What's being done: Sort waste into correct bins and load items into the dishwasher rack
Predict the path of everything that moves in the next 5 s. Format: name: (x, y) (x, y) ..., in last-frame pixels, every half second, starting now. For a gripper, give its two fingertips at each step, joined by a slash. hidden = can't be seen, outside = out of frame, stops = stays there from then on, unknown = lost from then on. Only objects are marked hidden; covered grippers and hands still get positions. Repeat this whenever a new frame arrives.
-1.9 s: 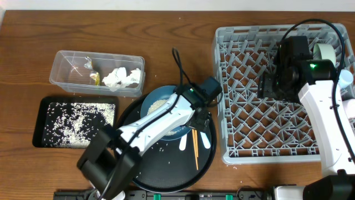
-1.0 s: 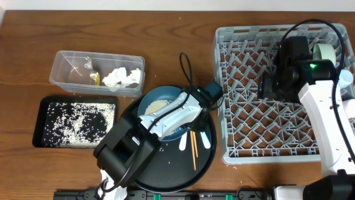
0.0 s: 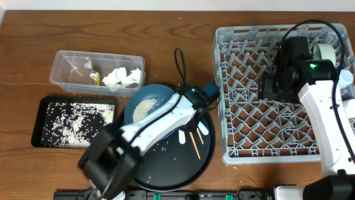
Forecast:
blue bowl: (152, 112) (128, 111) (105, 111) (89, 106) (79, 96) (71, 89) (66, 88) (67, 93) (67, 90) (72, 87) (86, 87)
portion of white rice: (146, 113) (125, 116) (103, 119) (89, 116) (86, 113) (88, 118) (83, 121) stops
robot's left gripper: (179, 124)/(180, 125) (163, 110)/(163, 110) (132, 99)/(132, 99) (105, 90)/(105, 89) (83, 81)/(83, 80) (66, 77)/(66, 76) (62, 77)/(62, 77) (64, 83)/(64, 82) (63, 78)/(63, 78) (62, 77)/(62, 77) (85, 78)/(85, 77)

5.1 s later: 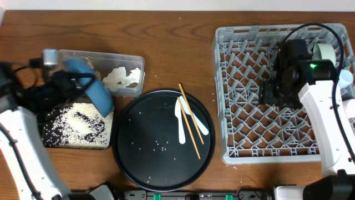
blue bowl: (89, 87) (139, 106) (148, 109) (158, 112) (165, 116) (169, 120) (172, 122) (172, 122) (171, 123) (169, 121) (200, 65)
robot's left gripper: (96, 77)/(96, 77) (158, 102)/(158, 102) (182, 114)/(183, 115) (189, 118)/(190, 119) (184, 116)/(191, 117) (137, 104)/(150, 103) (96, 107)/(115, 100) stops
robot's right gripper: (262, 98)/(283, 101) (261, 99)/(283, 102) (260, 99)/(283, 102) (260, 99)/(283, 102) (260, 99)/(283, 102) (256, 98)/(281, 99) (210, 92)/(231, 85) (187, 103)/(204, 95) (193, 110)/(200, 108) (192, 113)/(192, 113) (226, 54)/(226, 54)

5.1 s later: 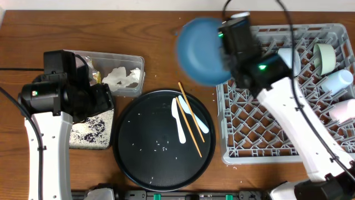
blue bowl: (207, 52) (234, 46) (261, 41) (288, 36) (283, 34) (274, 39) (270, 42) (266, 45) (250, 50) (251, 49) (254, 49)
robot's right gripper: (244, 44)/(244, 44) (323, 24)/(323, 24) (310, 28)/(310, 28) (306, 30)/(306, 30) (300, 27)/(300, 27) (285, 32)/(285, 32) (285, 41)/(285, 41) (275, 47)/(276, 47) (247, 61)/(263, 58) (249, 60)/(268, 58) (259, 59)/(277, 59)

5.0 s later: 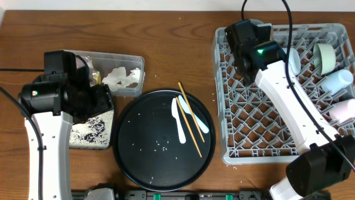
blue bowl: (254, 49) (257, 70) (262, 89) (268, 96) (270, 96) (270, 96) (272, 85) (281, 65) (289, 53) (283, 56) (278, 58)
robot's right gripper: (259, 59)/(277, 59) (273, 43)/(274, 43) (269, 53)/(270, 53) (273, 75)/(286, 77) (295, 87)/(310, 96) (286, 96)/(301, 104) (291, 98)/(291, 98) (326, 61)/(326, 61) (320, 53)/(320, 53) (300, 54)/(300, 54) (292, 53)/(292, 53)

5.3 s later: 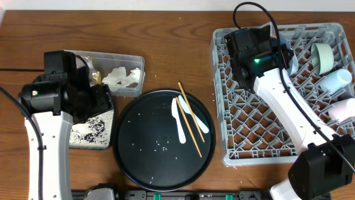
blue bowl: (275, 59) (263, 60) hidden (247, 82) (240, 83) (237, 84) stops
robot's left gripper: (93, 109)/(114, 101) (93, 109)/(114, 101) (93, 109)/(114, 101) (93, 109)/(114, 101) (93, 109)/(114, 101) (94, 109)/(115, 101) (104, 108)/(124, 100) (113, 110)/(134, 105) stops
robot's right gripper: (291, 53)/(291, 53) (276, 56)/(279, 56) (241, 78)/(258, 74) (234, 85)/(260, 79) (228, 83)/(259, 76) (267, 83)/(300, 90) (277, 97)/(307, 109) (256, 104)/(285, 108) (197, 121)/(221, 108) (179, 114)/(199, 103) (180, 114)/(195, 107)

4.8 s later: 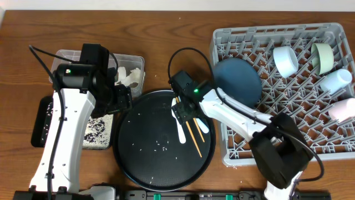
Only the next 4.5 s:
wooden chopstick: (191, 112) (190, 112) (190, 112) (210, 106) (244, 98) (278, 89) (271, 94) (265, 98) stops
wooden chopstick: (189, 127) (192, 126) (195, 125) (216, 119) (248, 111) (281, 102) (275, 106) (272, 108) stops
robot's right gripper: (180, 114)/(197, 106) (186, 113)/(191, 111) (189, 112)/(189, 112) (189, 109)/(189, 109) (224, 86)/(224, 86) (280, 84)/(280, 84) (280, 88)/(280, 88) (270, 86)/(286, 85) (224, 86)/(240, 78) (181, 114)/(194, 103)

